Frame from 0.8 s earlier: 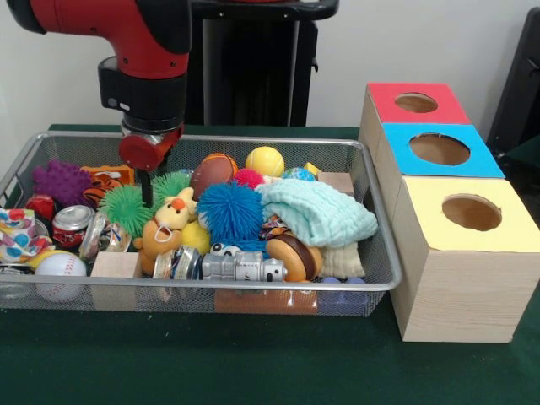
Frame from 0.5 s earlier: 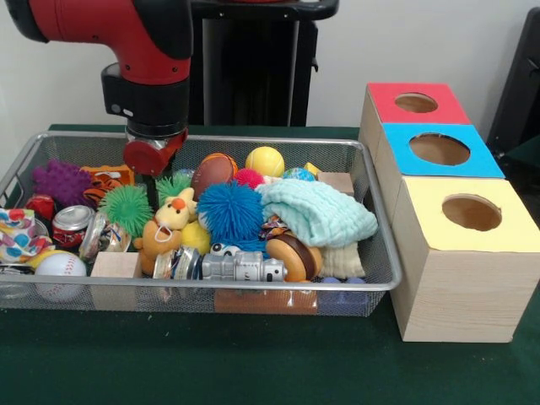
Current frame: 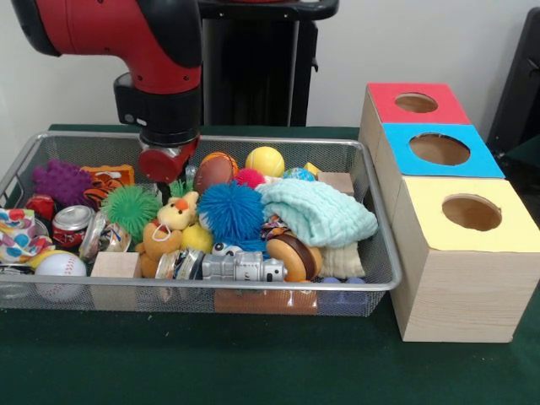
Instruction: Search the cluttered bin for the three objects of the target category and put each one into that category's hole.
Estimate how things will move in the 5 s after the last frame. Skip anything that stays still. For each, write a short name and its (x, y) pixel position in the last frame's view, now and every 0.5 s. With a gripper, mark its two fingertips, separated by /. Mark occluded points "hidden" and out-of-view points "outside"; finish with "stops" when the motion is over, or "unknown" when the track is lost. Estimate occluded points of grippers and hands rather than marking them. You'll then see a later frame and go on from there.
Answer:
green spiky toy with eyes: (180, 195) (185, 191) (188, 187) (203, 183) (214, 180) (228, 179) (254, 181) (285, 184) (289, 184) (261, 171) (218, 176)
yellow plush duck: (180, 211) (183, 210) (184, 209) (190, 205) (195, 203) (205, 203) (220, 202) (244, 185) (247, 182) (212, 188) (173, 199)
brown toy football: (213, 177) (220, 175) (223, 174) (240, 171) (251, 169) (272, 170) (300, 175) (313, 181) stops
pink spiky ball: (249, 183) (254, 183) (256, 183) (269, 183) (277, 183) (285, 185) hidden hidden hidden hidden (262, 187)
blue spiky ball: (230, 213) (231, 213) (231, 213) (235, 214) (238, 215) (245, 219) (256, 227) (264, 227) (265, 227) (253, 221) (235, 213)
mint green cloth: (318, 212) (318, 212) (318, 212) (320, 213) (323, 214) (328, 216) (337, 220) (348, 224) (349, 225) (342, 222) (337, 220)
toy hamburger: (294, 258) (294, 258) (294, 258) (294, 258) (295, 258) (298, 259) (303, 259) (307, 259) (307, 259) (303, 258) (301, 258)
gripper: (182, 199)/(174, 215) (191, 212)/(191, 212) (193, 205)/(193, 205) (209, 192)/(209, 192) (222, 186)/(222, 186) (241, 186)/(241, 186) (276, 197)/(276, 197) (306, 195)/(306, 195) (311, 195)/(311, 195) (322, 191)/(317, 202) (334, 173)/(328, 185)

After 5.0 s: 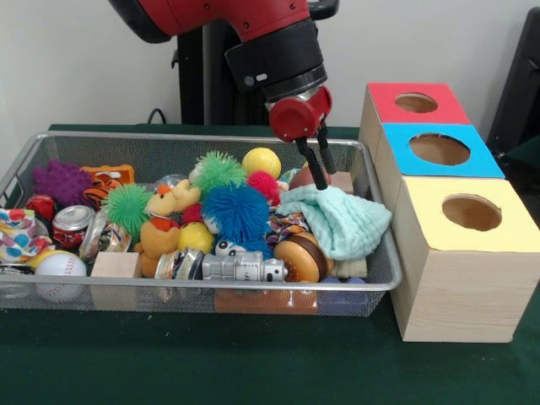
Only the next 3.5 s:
gripper: (334, 173)/(328, 185) (322, 160)/(315, 171) (275, 146)/(272, 160) (203, 135)/(198, 150) (143, 128)/(131, 141) (122, 137)/(107, 151) (163, 158)/(151, 173) (182, 169)/(172, 184)

